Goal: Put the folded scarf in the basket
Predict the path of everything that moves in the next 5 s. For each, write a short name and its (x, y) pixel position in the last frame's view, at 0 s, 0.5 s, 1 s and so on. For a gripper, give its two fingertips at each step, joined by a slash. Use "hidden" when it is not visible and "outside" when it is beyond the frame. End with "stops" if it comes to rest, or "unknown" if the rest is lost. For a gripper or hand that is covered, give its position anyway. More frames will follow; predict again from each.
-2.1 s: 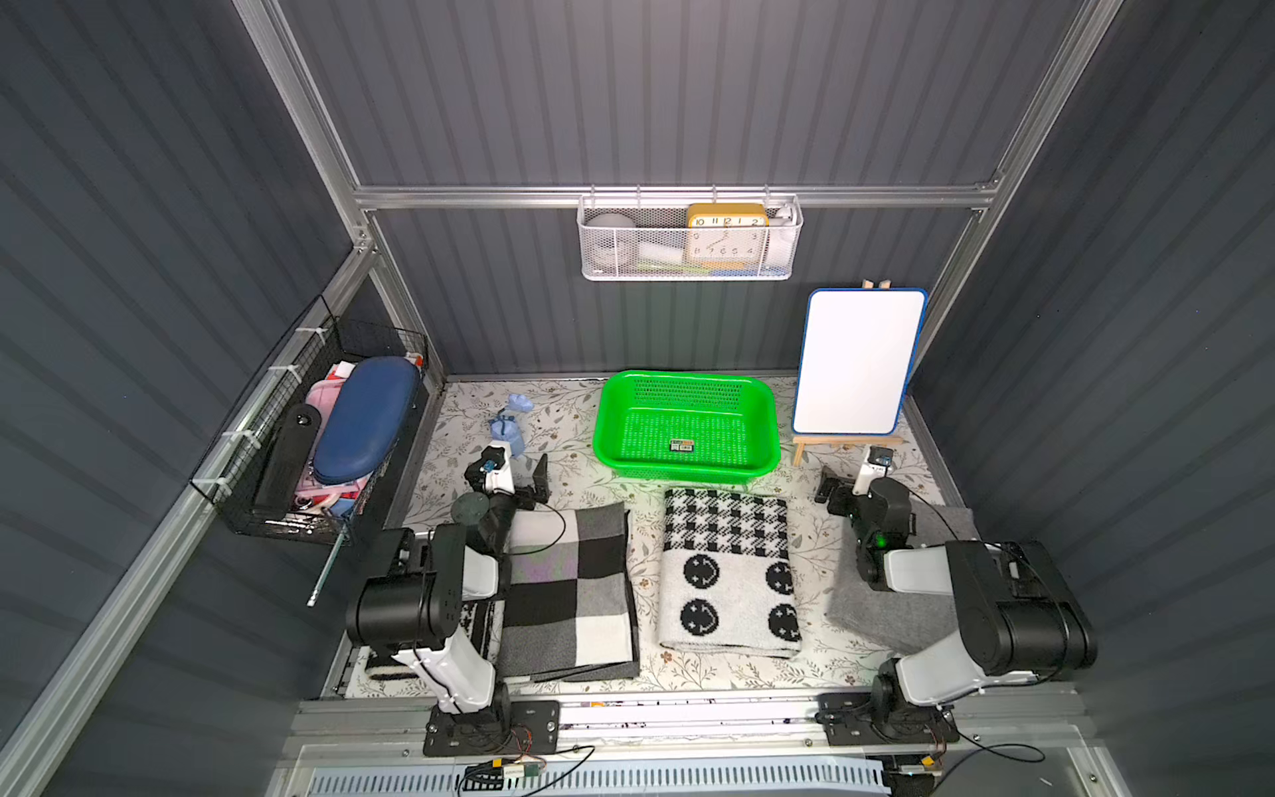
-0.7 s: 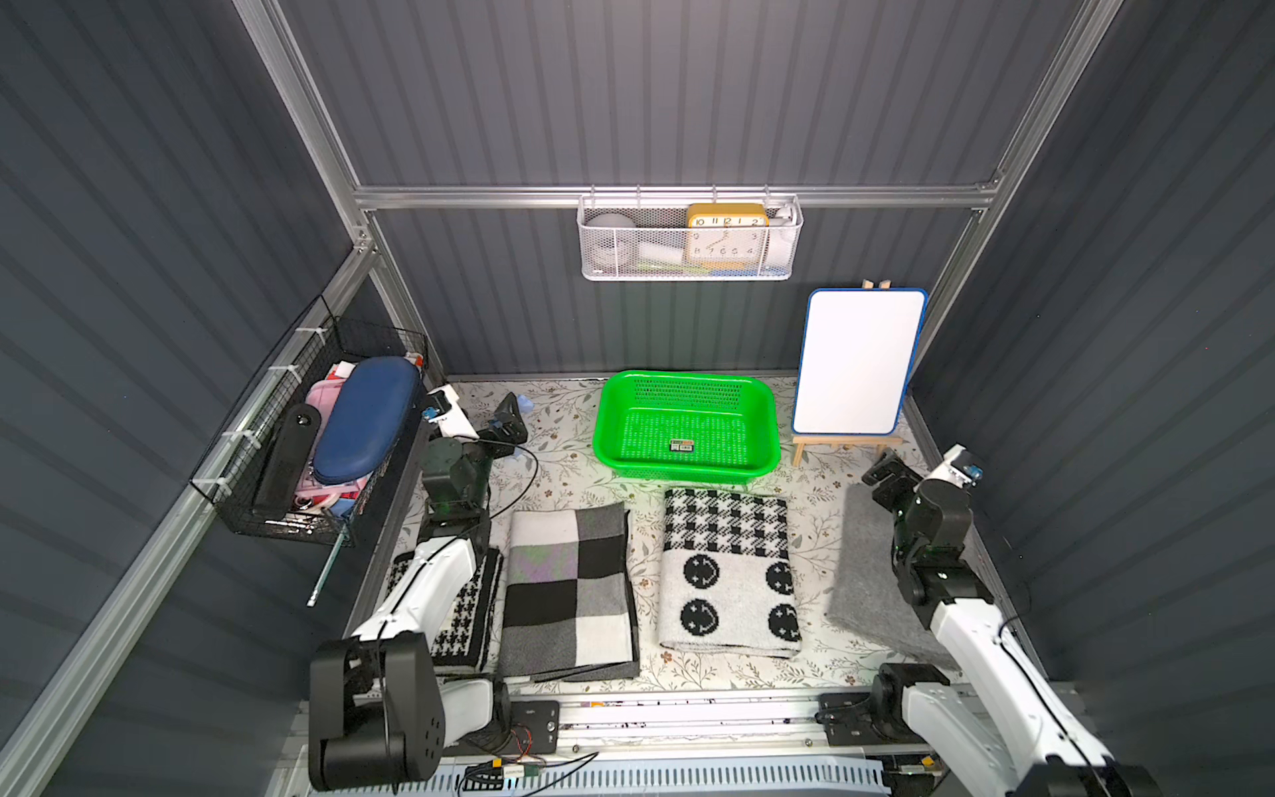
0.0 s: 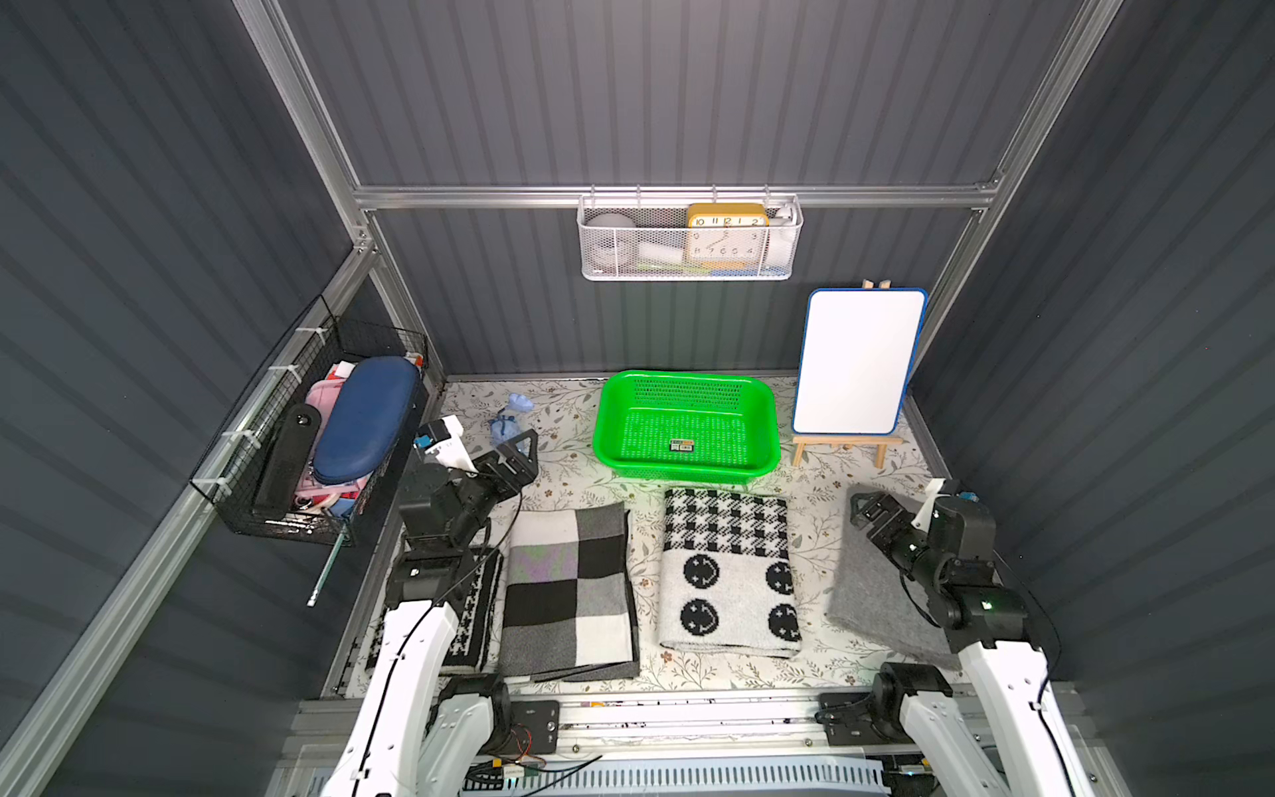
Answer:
robot's left gripper: (498, 454)/(534, 434) (641, 499)/(678, 492) (672, 567)/(716, 556) (655, 595)/(698, 581) (661, 610)/(690, 601) (678, 571)/(682, 569) (660, 520)/(698, 510) (662, 579)/(701, 567) (659, 608)/(699, 590) (652, 541)/(690, 521) (646, 519)/(687, 503)
robot's right gripper: (853, 498)/(888, 533) (804, 508)/(840, 535) (775, 519)/(814, 543) (761, 525)/(793, 547) (760, 531)/(781, 545) (791, 551)/(792, 551) (804, 558)/(830, 575) (795, 521)/(821, 534) (787, 531)/(812, 545) (786, 571)/(812, 586) (809, 554)/(842, 576)

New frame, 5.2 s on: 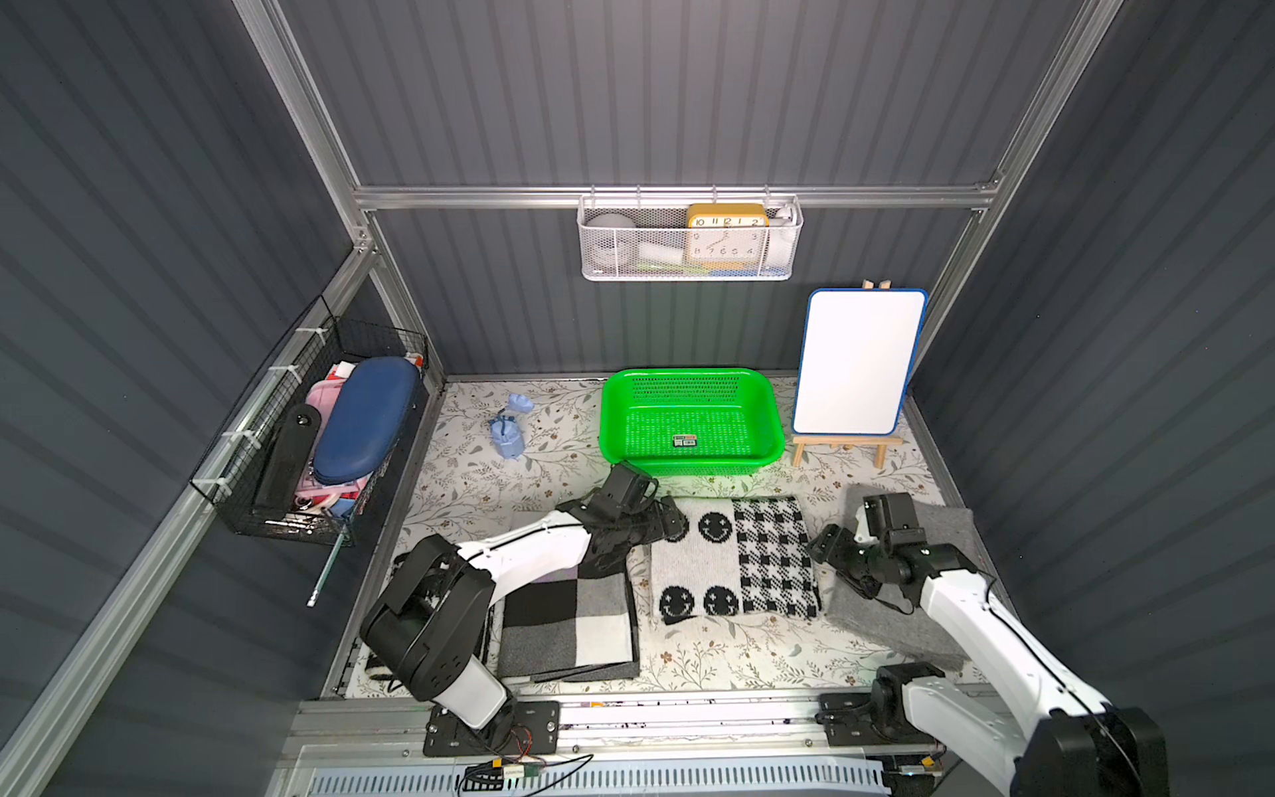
smiley and houndstooth scarf: (733, 558) (733, 558) (733, 558) (733, 558) (732, 550) (726, 492) (706, 428) (687, 396) (685, 414) stops
robot's left gripper: (641, 534)/(683, 519) (651, 564)/(691, 552) (655, 569)/(692, 557) (666, 567)/(690, 558) (681, 551)/(685, 550) (680, 497)/(684, 496) (644, 391)/(648, 389) (632, 393)/(636, 391) (636, 413)/(645, 411) (618, 384)/(657, 372) (639, 424)/(680, 416)
robot's right gripper: (806, 548)/(837, 571) (786, 542)/(815, 564) (786, 545)/(817, 566) (776, 551)/(801, 567) (787, 547)/(790, 549) (785, 506)/(789, 508) (758, 401)/(762, 403) (735, 395)/(739, 396) (731, 411)/(743, 414) (731, 394)/(760, 401) (731, 467)/(760, 477)

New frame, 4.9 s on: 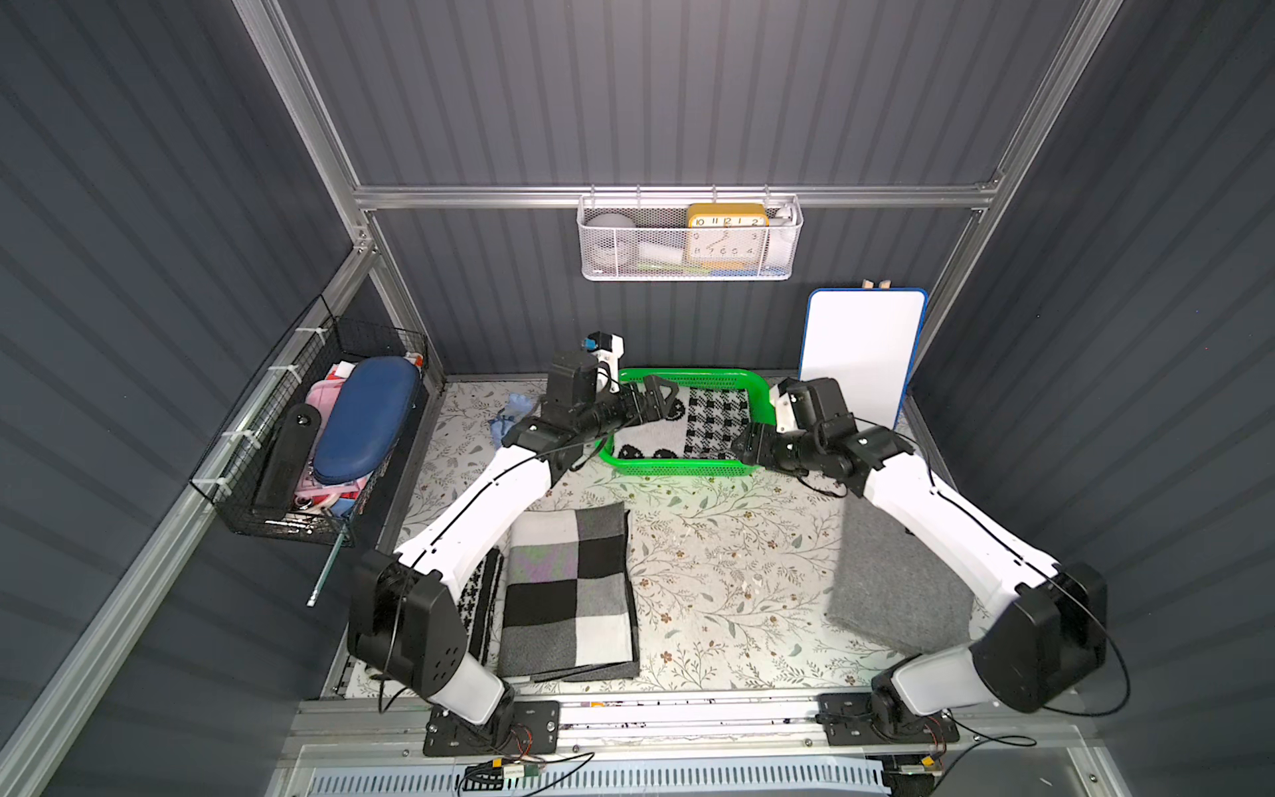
black and grey checked scarf: (568, 592) (568, 592) (568, 592) (568, 592) (615, 584) (705, 570) (709, 570) (712, 569) (713, 570) stops
robot's left gripper: (636, 397)/(677, 388) (610, 504)/(651, 490) (588, 538)/(626, 512) (580, 546)/(616, 516) (577, 550)/(612, 517) (592, 546)/(625, 514) (594, 559)/(630, 533) (609, 589)/(636, 569) (628, 556)/(654, 537) (622, 529)/(655, 511) (616, 526)/(653, 515)
robot's right gripper: (731, 445)/(760, 453) (707, 518)/(736, 529) (633, 537)/(660, 551) (607, 534)/(628, 548) (641, 537)/(644, 539) (800, 539)/(824, 562) (776, 532)/(807, 547) (732, 530)/(758, 542) (737, 563)/(762, 578) (745, 574)/(778, 591) (779, 536)/(809, 556)

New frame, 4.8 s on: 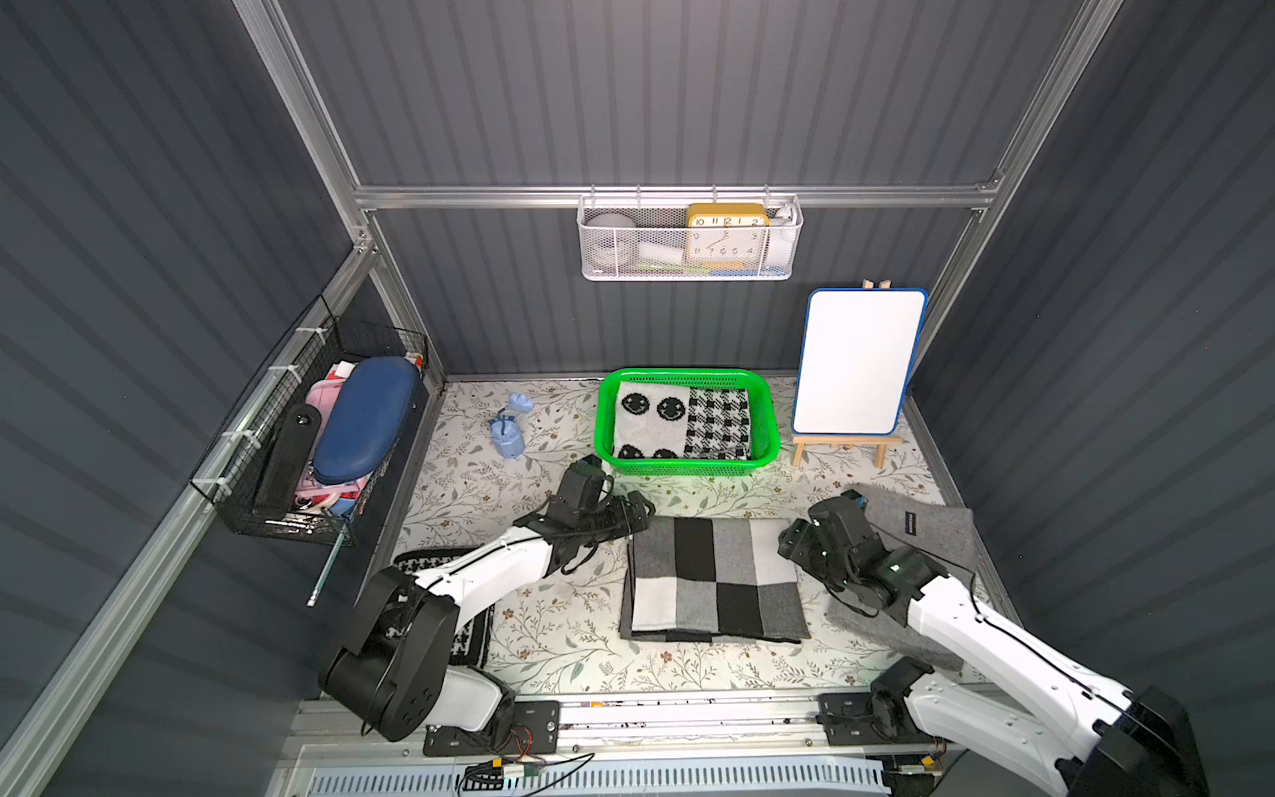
black and grey checked scarf: (713, 580) (713, 580) (713, 580) (713, 580) (710, 556) (714, 523) (712, 486) (697, 437) (688, 408) stops
robot's left gripper: (617, 522)/(654, 509) (617, 534)/(654, 524) (630, 526)/(659, 519) (640, 528)/(652, 525) (646, 505)/(650, 505) (624, 463)/(627, 463) (625, 439)/(629, 437) (612, 381)/(616, 380) (615, 361)/(618, 359) (619, 360)/(623, 359) (597, 346)/(634, 331)
robot's right gripper: (780, 536)/(811, 557) (778, 534)/(807, 555) (767, 532)/(794, 552) (765, 526)/(785, 540) (778, 519)/(779, 521) (814, 492)/(815, 493) (800, 463)/(801, 464) (773, 397)/(775, 398) (757, 366)/(759, 367) (753, 370)/(755, 371) (754, 344)/(778, 353)

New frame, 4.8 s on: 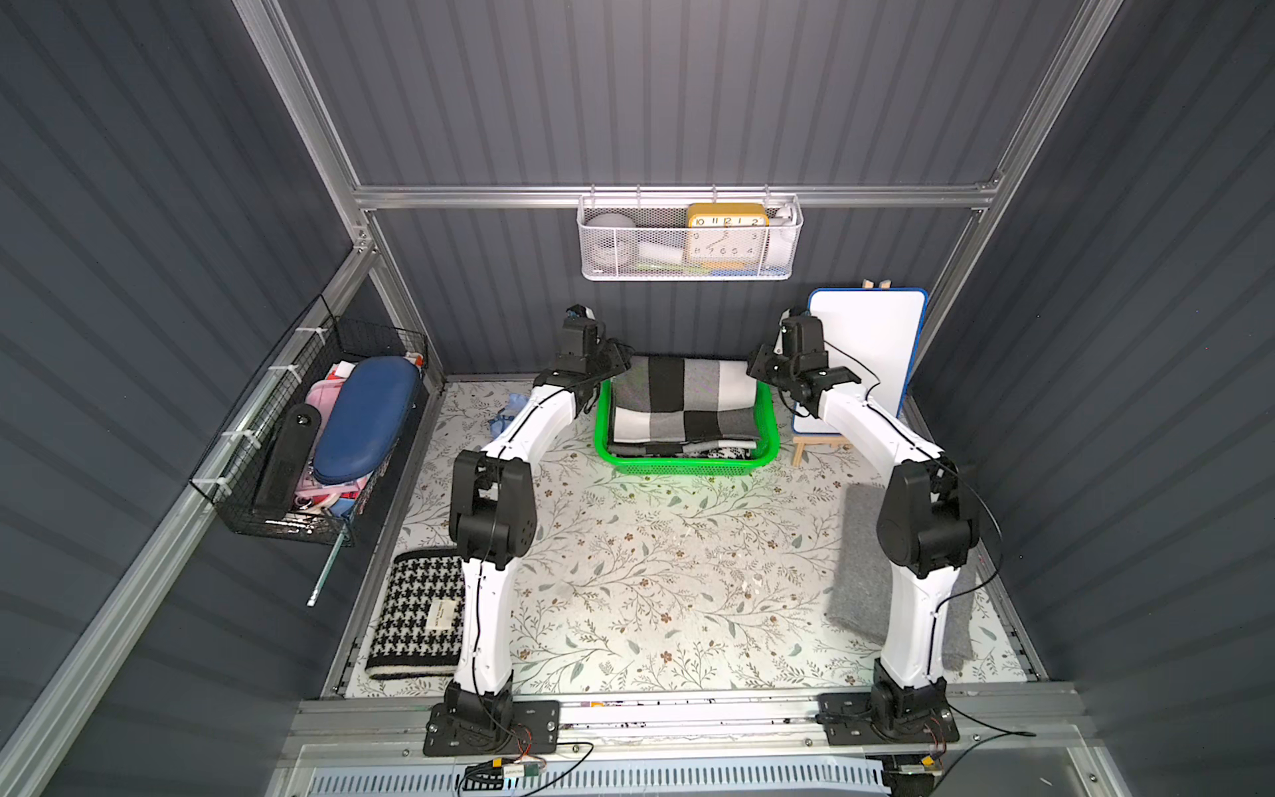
plain grey scarf: (902, 574) (902, 574) (902, 574) (902, 574) (902, 574) (861, 575) (792, 577) (724, 579) (704, 582) stops
robot's left gripper: (608, 357)/(630, 348) (609, 350)/(645, 335) (692, 426)/(731, 419) (784, 564)/(825, 567) (823, 626)/(855, 627) (838, 621)/(839, 621) (737, 603)/(740, 602) (633, 552)/(667, 532) (621, 570)/(660, 546) (610, 572)/(649, 544) (601, 553)/(643, 526)
robot's right gripper: (747, 355)/(764, 362) (776, 364)/(801, 375) (848, 460)/(874, 477) (876, 532)/(896, 556) (875, 534)/(892, 558) (878, 540)/(895, 564) (847, 535)/(865, 559) (812, 534)/(832, 555) (763, 551)/(790, 565) (750, 599)/(777, 610) (773, 564)/(805, 582)

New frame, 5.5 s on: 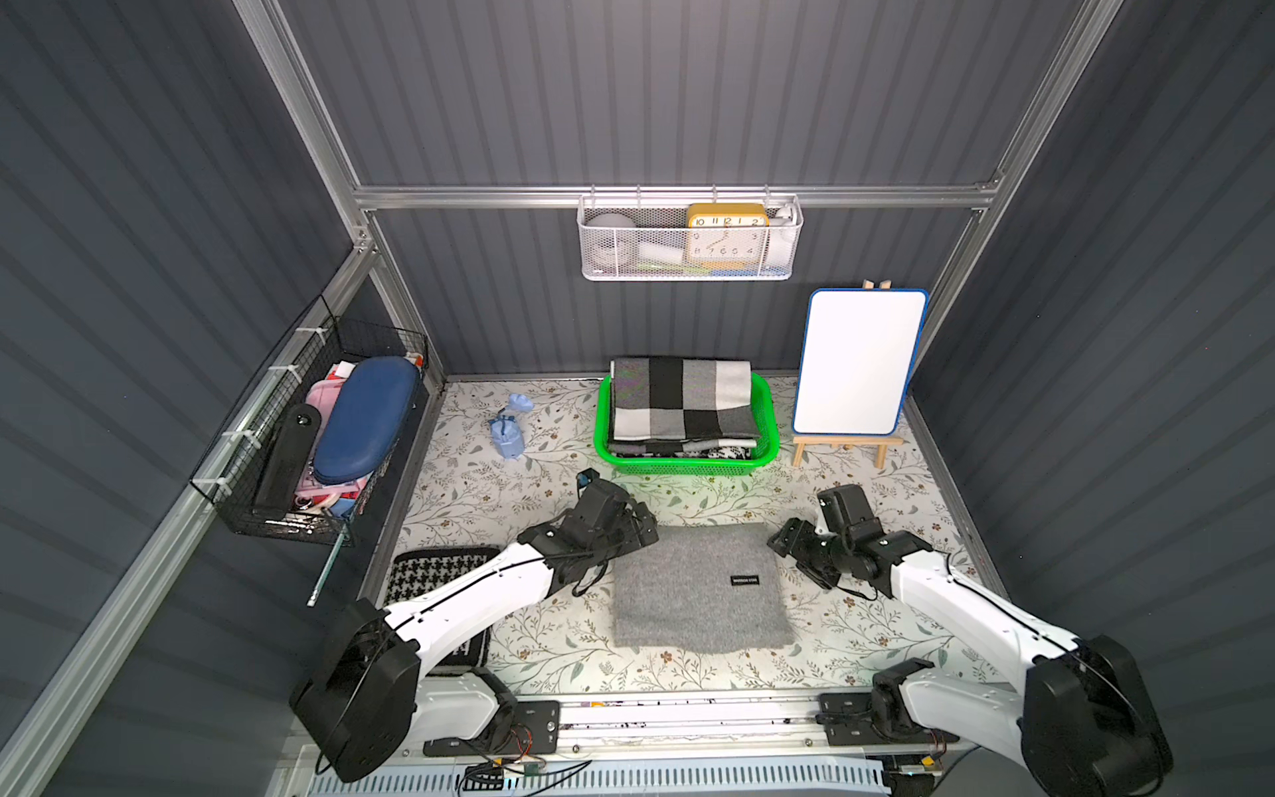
plain grey scarf: (701, 586) (701, 586) (701, 584) (700, 582) (700, 569) (707, 513) (700, 448) (688, 411) stops
robot's left gripper: (609, 538)/(653, 520) (606, 545)/(650, 526) (607, 558)/(649, 540) (618, 562)/(649, 548) (639, 529)/(641, 528) (642, 476)/(645, 476) (633, 405)/(636, 404) (626, 371)/(628, 370) (619, 368)/(639, 362) (620, 365)/(659, 355) (628, 416)/(671, 410)
robot's right gripper: (768, 543)/(795, 564) (753, 545)/(778, 565) (749, 536)/(773, 556) (739, 537)/(761, 556) (754, 526)/(755, 528) (777, 494)/(780, 496) (768, 415)/(771, 417) (742, 368)/(745, 369) (731, 354)/(748, 363) (751, 364)/(775, 379) (792, 444)/(817, 461)

